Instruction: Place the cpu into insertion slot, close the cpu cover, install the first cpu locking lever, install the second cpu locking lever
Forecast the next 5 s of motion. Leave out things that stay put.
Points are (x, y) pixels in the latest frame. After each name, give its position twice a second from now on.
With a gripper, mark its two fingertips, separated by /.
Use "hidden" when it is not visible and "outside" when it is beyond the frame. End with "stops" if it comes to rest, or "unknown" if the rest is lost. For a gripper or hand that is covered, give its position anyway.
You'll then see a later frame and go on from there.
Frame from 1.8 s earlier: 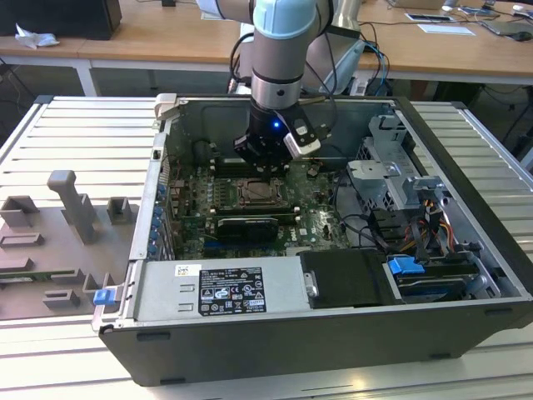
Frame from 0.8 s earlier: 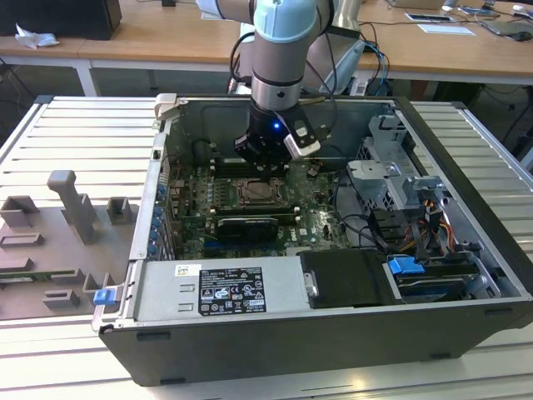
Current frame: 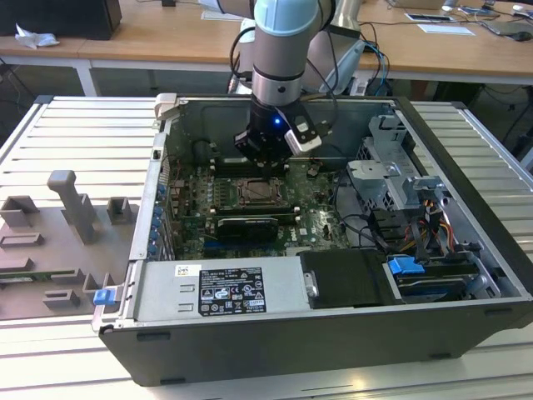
gripper: (267, 176)/(267, 176) (267, 177)/(267, 177) (267, 178)/(267, 178) (268, 176)/(267, 176) (268, 172)/(268, 172) (268, 169)/(268, 169) (268, 173)/(268, 173) (269, 176)/(268, 176) (269, 180)/(269, 180) (269, 184)/(269, 184) (270, 189)/(269, 189)

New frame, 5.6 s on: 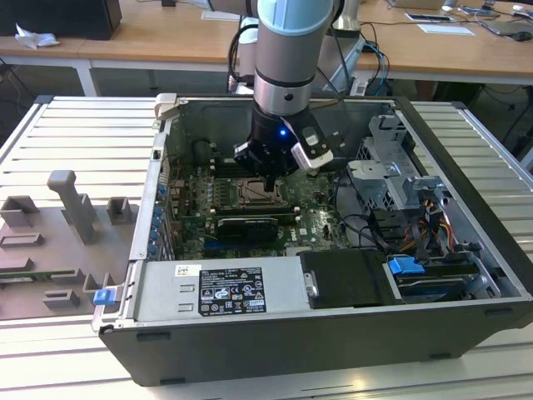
metal CPU locking lever: (261, 195) (261, 195) (261, 195) (261, 197) (261, 199) (260, 201) (260, 202) stops
gripper: (270, 191)/(270, 191) (268, 196)/(267, 196) (258, 197)/(257, 197) (252, 198)/(251, 198) (251, 199)/(251, 199) (246, 199)/(245, 199) (243, 200)/(243, 200) (243, 207)/(242, 207) stops

